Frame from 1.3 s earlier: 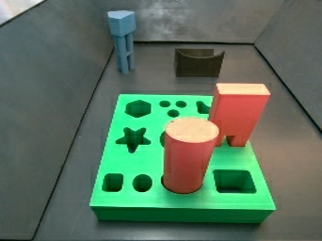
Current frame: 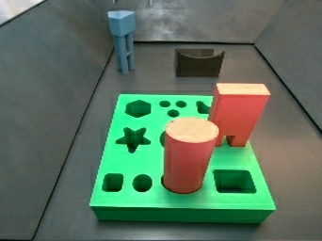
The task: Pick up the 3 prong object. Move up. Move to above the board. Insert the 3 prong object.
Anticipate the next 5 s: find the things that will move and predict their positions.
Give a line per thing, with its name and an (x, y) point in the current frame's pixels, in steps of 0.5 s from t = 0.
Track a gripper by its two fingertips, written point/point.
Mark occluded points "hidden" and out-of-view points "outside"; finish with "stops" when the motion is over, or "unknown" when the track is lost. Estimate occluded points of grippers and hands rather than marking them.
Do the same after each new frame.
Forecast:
blue three-prong peg: (123, 39) (123, 39) (123, 39) (123, 39) (123, 39) (124, 39) (126, 36) (123, 19) (121, 4) hidden hidden
gripper: (150, 6)/(119, 4) (145, 13)/(115, 11) (140, 21)/(111, 17) (137, 32)/(110, 26) (129, 31)/(117, 29) (132, 31)/(120, 29) (133, 28)/(121, 25) (131, 10)/(118, 8) outside outside outside

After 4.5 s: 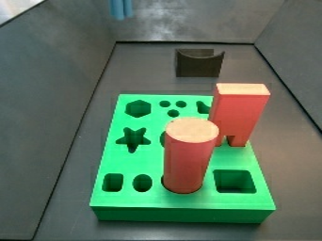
blue three-prong peg: hidden hidden hidden hidden (159, 1) (169, 14) (181, 31) (181, 43) (178, 52) (178, 60) (172, 75)
gripper: outside outside outside outside outside outside (198, 18)/(176, 13) (196, 32)/(174, 27) (192, 45)/(172, 39) (191, 53)/(170, 48) (184, 68)/(164, 63)

